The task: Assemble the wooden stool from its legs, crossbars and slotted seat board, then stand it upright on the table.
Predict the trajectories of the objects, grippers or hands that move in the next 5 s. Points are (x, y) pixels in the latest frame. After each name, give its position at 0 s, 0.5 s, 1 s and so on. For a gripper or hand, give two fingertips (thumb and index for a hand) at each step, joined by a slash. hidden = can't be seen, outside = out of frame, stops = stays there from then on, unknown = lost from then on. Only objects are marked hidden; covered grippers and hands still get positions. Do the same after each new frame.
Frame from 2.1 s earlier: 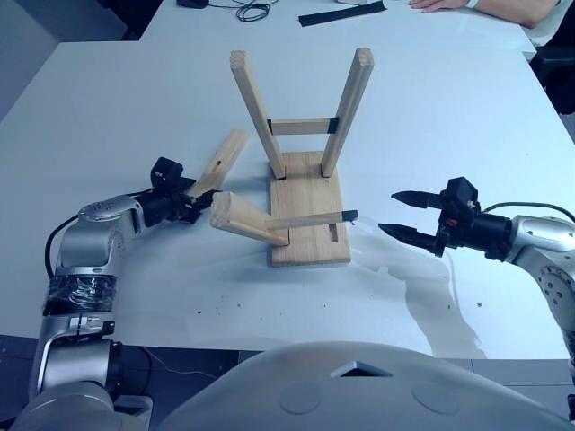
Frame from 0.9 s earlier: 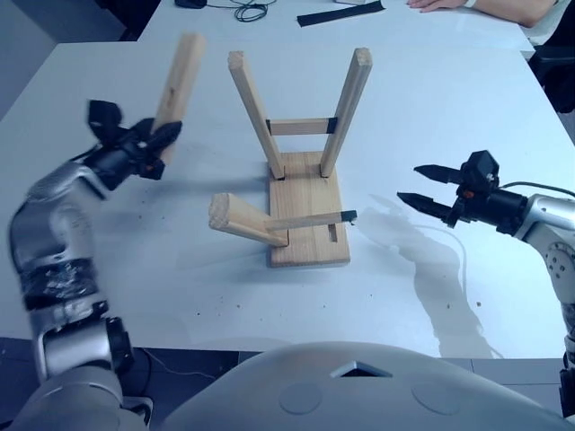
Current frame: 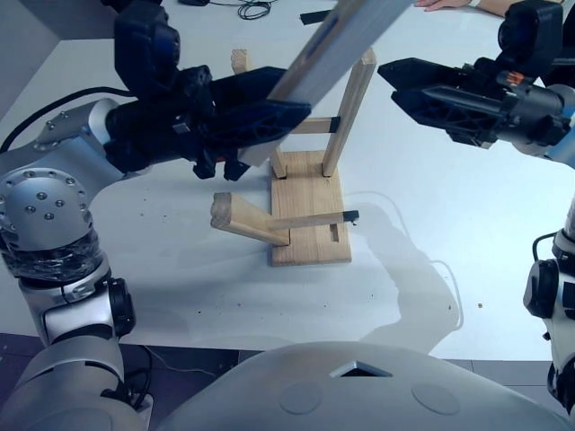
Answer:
wooden stool leg: (331, 58) (353, 67) (372, 75) (377, 81) (383, 87) (394, 111) (406, 140) (409, 168) (399, 182) (388, 196) (389, 197)
left gripper: (289, 71)/(313, 108) (302, 87)/(323, 122) (313, 102)/(331, 134) (316, 107)/(330, 136) (320, 113)/(330, 139) (293, 144)/(302, 171) (259, 181)/(267, 211) (240, 203)/(247, 235) (240, 201)/(247, 235) (238, 195)/(240, 232) (240, 196)/(245, 231)
right gripper: (377, 69)/(391, 96) (355, 64)/(373, 95) (338, 61)/(358, 95) (337, 66)/(350, 97) (336, 72)/(342, 100) (352, 98)/(354, 126) (372, 129)/(372, 157) (378, 158)/(376, 187) (368, 173)/(367, 201) (361, 184)/(358, 213) (360, 185)/(358, 214)

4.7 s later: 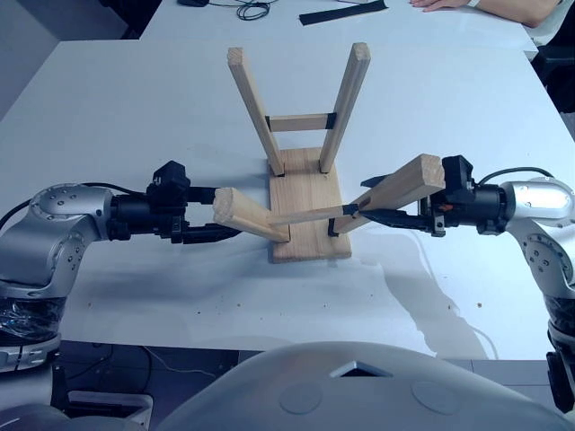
wooden stool leg: (388, 196) (389, 198) (396, 211) (398, 216) (394, 213) (387, 205) (380, 198) (379, 202) (377, 205) (366, 205) (359, 205)
wooden stool frame with slotted seat: (299, 171) (299, 171) (312, 178) (315, 182) (315, 178) (316, 171) (316, 167) (316, 170) (315, 171) (305, 171) (298, 172)
left gripper: (239, 196)/(243, 230) (241, 196)/(246, 231) (241, 198)/(248, 236) (254, 203)/(252, 243) (257, 196)/(256, 234) (255, 186)/(258, 220) (248, 178)/(254, 211) (240, 173)/(247, 209) (224, 153)/(229, 179) (307, 99)/(308, 125) (337, 149)/(333, 170)
right gripper: (360, 183)/(358, 212) (360, 186)/(358, 215) (364, 201)/(366, 231) (364, 208)/(369, 238) (360, 205)/(365, 235) (355, 197)/(359, 226) (352, 190)/(354, 219) (351, 193)/(352, 221) (350, 196)/(350, 223) (339, 197)/(340, 224) (332, 198)/(333, 226)

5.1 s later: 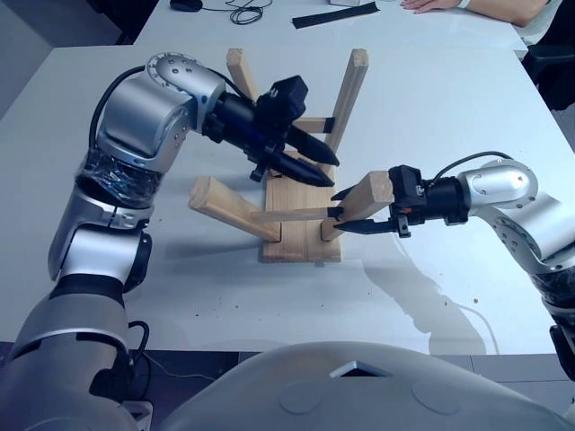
wooden stool leg: (358, 206) (356, 207) (355, 207) (353, 208) (360, 209) (360, 209) (358, 206) (359, 205) (359, 205) (359, 205) (367, 199)
left gripper: (340, 164)/(334, 184) (339, 165)/(335, 184) (339, 165)/(336, 184) (339, 165)/(337, 184) (253, 163)/(261, 179) (208, 159)/(223, 173) (213, 161)/(229, 172) (191, 198)/(208, 206) (184, 188)/(215, 201) (183, 158)/(221, 169) (194, 131)/(232, 140)
right gripper: (331, 198)/(332, 226) (329, 199)/(331, 227) (327, 200)/(330, 229) (325, 201)/(329, 230) (332, 201)/(334, 230) (333, 200)/(334, 229) (360, 194)/(361, 219) (406, 185)/(389, 199) (430, 180)/(395, 188) (442, 158)/(398, 165) (427, 140)/(382, 145)

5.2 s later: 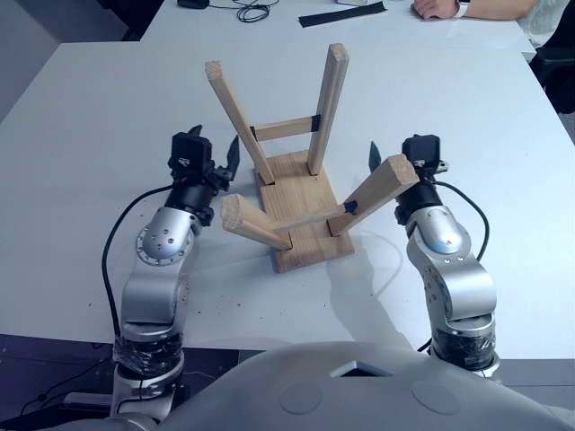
wooden stool leg: (372, 195) (372, 195) (366, 200) (373, 184) (382, 178) (384, 181) (392, 180) (410, 172) (429, 163) (429, 163) (416, 172)
wooden stool frame with slotted seat: (299, 175) (299, 175) (300, 173) (313, 156) (319, 153) (320, 153) (325, 155) (335, 158) (347, 160) stops
left gripper: (201, 125)/(238, 135) (220, 197)/(242, 222) (245, 192)/(261, 215) (213, 163)/(240, 178) (200, 137)/(234, 149) (216, 113)/(256, 125) (240, 136)/(274, 155) (280, 139)/(310, 163) (295, 131)/(323, 155) (238, 115)/(264, 135) (220, 115)/(244, 135)
right gripper: (416, 136)/(372, 140) (430, 159)/(395, 184) (367, 201)/(344, 232) (398, 174)/(369, 203) (423, 151)/(385, 172) (426, 136)/(382, 147) (442, 139)/(400, 153) (450, 162)/(417, 185) (422, 188)/(399, 215) (403, 214)/(388, 246) (396, 219)/(383, 253)

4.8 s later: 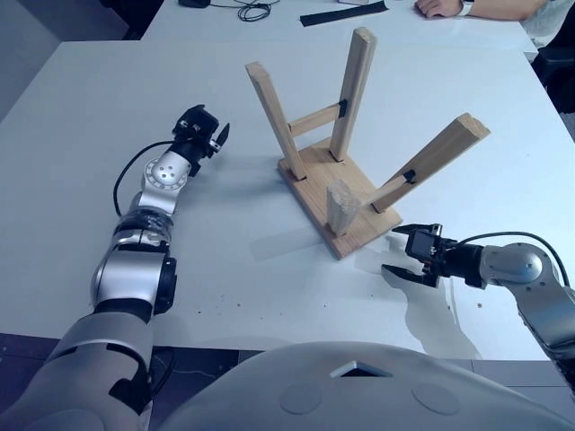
wooden stool leg: (429, 163) (397, 186) (397, 195) (432, 182) (440, 178) (431, 192) (412, 209) (409, 211) (409, 215) (416, 200) (426, 179)
wooden stool frame with slotted seat: (347, 160) (348, 158) (350, 158) (354, 164) (358, 168) (352, 171) (337, 175) (334, 175) (335, 180) (340, 182) (346, 184)
left gripper: (203, 106)/(229, 123) (246, 128)/(267, 152) (272, 159)/(290, 187) (272, 191)/(289, 220) (256, 207)/(270, 236) (236, 222)/(254, 244) (227, 216)/(245, 237) (234, 204)/(251, 221) (246, 216)/(260, 232) (239, 216)/(257, 232) (229, 212)/(250, 227)
right gripper: (392, 230)/(381, 265) (401, 202)/(387, 236) (411, 175)/(394, 209) (435, 156)/(414, 187) (450, 157)/(423, 184) (426, 182)/(402, 212) (418, 195)/(396, 226) (416, 196)/(394, 227) (412, 210)/(391, 244) (415, 218)/(400, 257) (420, 223)/(411, 267)
person's hand: (420, 3)/(416, 7) (418, 3)/(414, 7) (417, 3)/(413, 7) (418, 3)/(415, 8) (422, 3)/(418, 8) (421, 4)/(418, 10) (419, 4)/(415, 10) (416, 6)/(413, 12) (414, 12)/(410, 19) stops

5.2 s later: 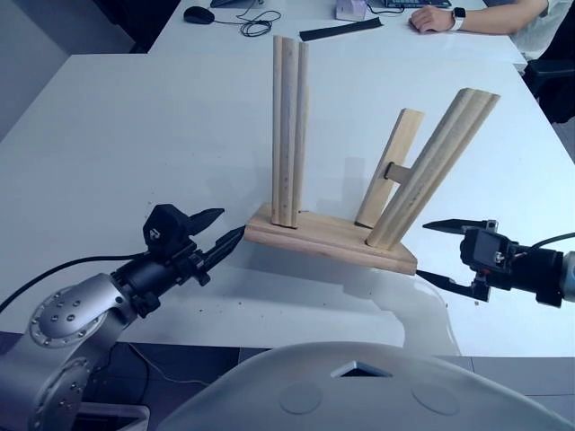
wooden stool leg: (429, 171) (410, 171) (395, 171) (395, 171) (395, 171) (397, 169) (405, 164) (413, 158) (420, 155) hidden hidden
wooden stool frame with slotted seat: (349, 184) (343, 196) (338, 205) (338, 205) (338, 205) (339, 205) (345, 208) (351, 212) (353, 198) (345, 173) (343, 166)
left gripper: (225, 210)/(247, 225) (228, 216)/(247, 233) (233, 222)/(249, 241) (245, 233)/(258, 253) (256, 244)/(267, 265) (265, 254)/(274, 276) (263, 263)/(272, 286) (261, 271)/(270, 296) (250, 272)/(259, 296) (230, 249)/(239, 266) (223, 226)/(227, 237)
right gripper: (422, 225)/(415, 271) (428, 219)/(421, 264) (429, 216)/(422, 259) (415, 230)/(407, 268) (401, 243)/(393, 276) (393, 255)/(385, 284) (411, 262)/(403, 289) (429, 268)/(421, 293) (463, 254)/(456, 279) (473, 222)/(471, 240) (448, 216)/(455, 224)
person's hand: (413, 14)/(410, 22) (413, 14)/(410, 22) (413, 14)/(410, 21) (413, 14)/(409, 21) (413, 14)/(408, 21) (413, 14)/(408, 21) (413, 13)/(409, 20) (414, 12)/(409, 19) (415, 12)/(410, 19) (416, 8)/(412, 15) (418, 4)/(414, 10)

